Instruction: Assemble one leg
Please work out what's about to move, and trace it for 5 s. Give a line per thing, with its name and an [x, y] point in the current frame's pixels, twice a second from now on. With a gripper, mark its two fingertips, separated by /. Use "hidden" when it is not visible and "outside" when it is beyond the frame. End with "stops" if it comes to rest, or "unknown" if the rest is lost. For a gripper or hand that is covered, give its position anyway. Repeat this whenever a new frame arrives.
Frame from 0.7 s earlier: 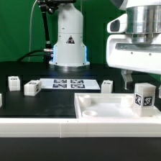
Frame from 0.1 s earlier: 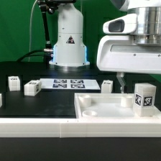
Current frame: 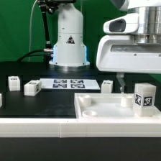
gripper: [129, 93]/outside [129, 94]/[160, 94] [136, 94]/[154, 94] [137, 94]/[151, 94] [137, 93]/[151, 95] [138, 92]/[148, 95] [136, 92]/[148, 95] [129, 91]/[156, 96] [127, 92]/[160, 94] [128, 93]/[159, 93] [136, 93]/[150, 93]

